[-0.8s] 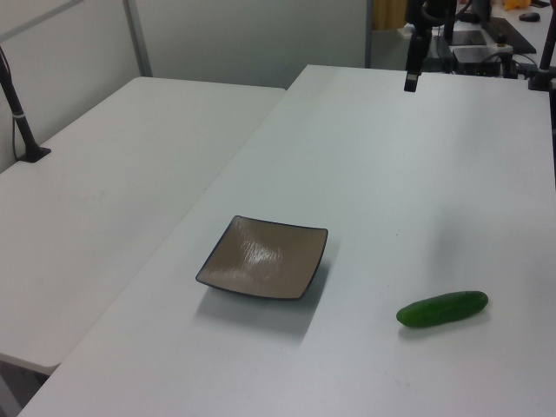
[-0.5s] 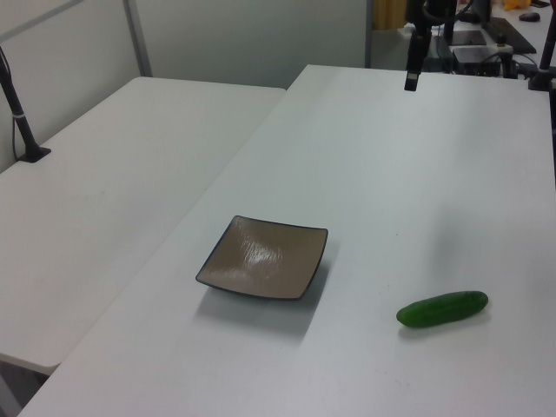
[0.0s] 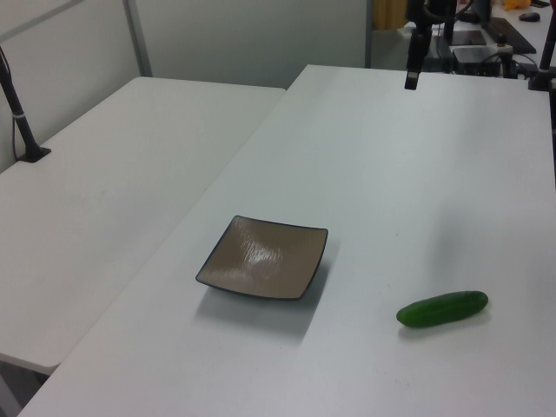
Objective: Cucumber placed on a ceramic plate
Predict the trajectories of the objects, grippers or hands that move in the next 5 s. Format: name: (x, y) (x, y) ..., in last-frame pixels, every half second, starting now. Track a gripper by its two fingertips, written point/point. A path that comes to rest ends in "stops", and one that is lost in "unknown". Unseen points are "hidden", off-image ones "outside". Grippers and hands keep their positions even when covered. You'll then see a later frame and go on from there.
green cucumber: (442, 309) (442, 309) (442, 309) (442, 309) (442, 309) (442, 309) (442, 309) (442, 309) (442, 309) (441, 307) (434, 291)
gripper: (417, 73)/(411, 89) (421, 78)/(419, 95) (435, 97)/(438, 115) (449, 137)/(466, 158) (477, 195)/(507, 219) (471, 254)/(498, 285) (455, 266)/(475, 299) (443, 286)/(459, 319) (441, 295)/(453, 324) (443, 305)/(450, 321) (437, 293)/(443, 308)

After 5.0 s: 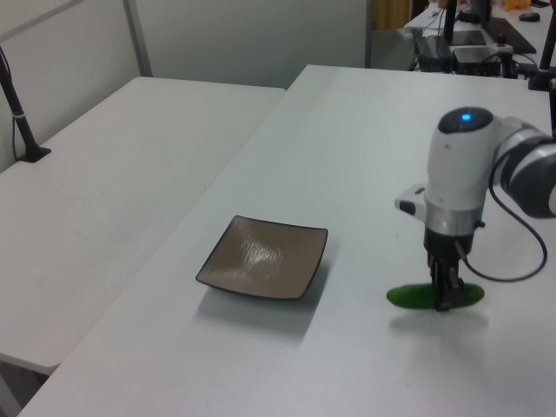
green cucumber: (435, 296) (421, 224) (406, 186) (365, 169) (311, 197) (273, 227) (258, 248) (255, 255) stops
gripper: (438, 296)/(443, 311) (426, 225)/(427, 238) (412, 175)/(411, 186) (377, 170)/(374, 180) (311, 197)/(307, 206) (278, 235)/(273, 245) (263, 249)/(257, 260) (261, 228)/(249, 247) (295, 152)/(282, 170) (384, 83)/(370, 100) (437, 60)/(420, 76)

